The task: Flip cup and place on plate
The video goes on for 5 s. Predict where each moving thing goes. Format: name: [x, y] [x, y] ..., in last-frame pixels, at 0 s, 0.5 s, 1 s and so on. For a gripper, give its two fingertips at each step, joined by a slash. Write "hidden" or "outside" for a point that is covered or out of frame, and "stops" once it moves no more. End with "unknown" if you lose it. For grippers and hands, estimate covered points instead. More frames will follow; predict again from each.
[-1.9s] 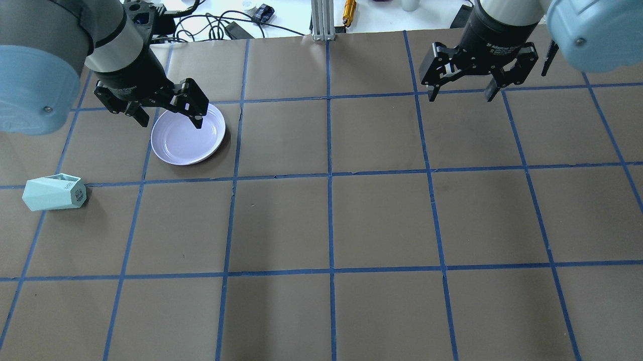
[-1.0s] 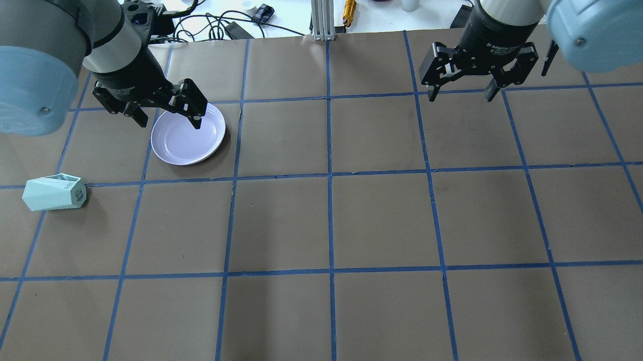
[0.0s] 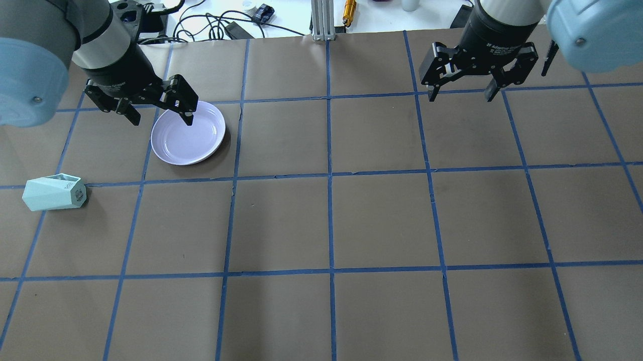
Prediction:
mint green faceted cup: [55, 193] [55, 193] [55, 193] [55, 193] [55, 193] [55, 193] [55, 193] [55, 193] [55, 193] [52, 190] [50, 177]
robot's left gripper: [141, 122]/[189, 122] [94, 126]/[138, 127] [43, 138]/[78, 140] [15, 152]/[43, 153] [0, 165]/[21, 162] [10, 184]/[23, 177] [19, 192]/[24, 182] [36, 200]/[37, 190] [42, 199]/[41, 192] [43, 191]/[42, 190] [39, 174]/[39, 174]

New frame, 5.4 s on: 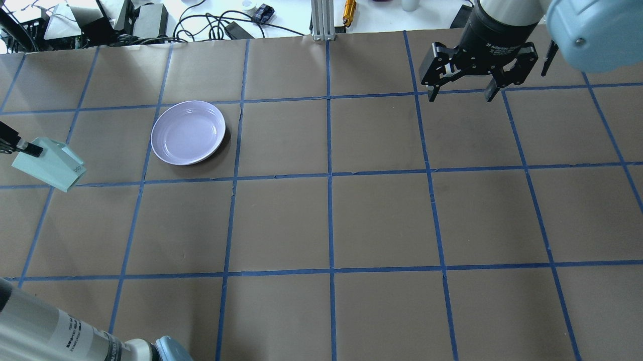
mint green faceted cup: [49, 163] [73, 148] [105, 141] [134, 128] [164, 115] [173, 118] [178, 125] stops
robot's left gripper: [42, 154]/[42, 153] [71, 133]/[72, 132] [107, 130]/[109, 130] [141, 125]/[142, 125] [175, 107]/[176, 108] [184, 110]/[185, 110] [188, 120]/[189, 121] [184, 123]/[192, 127] [163, 118]/[192, 128] [155, 115]/[194, 122] [147, 120]/[195, 123]

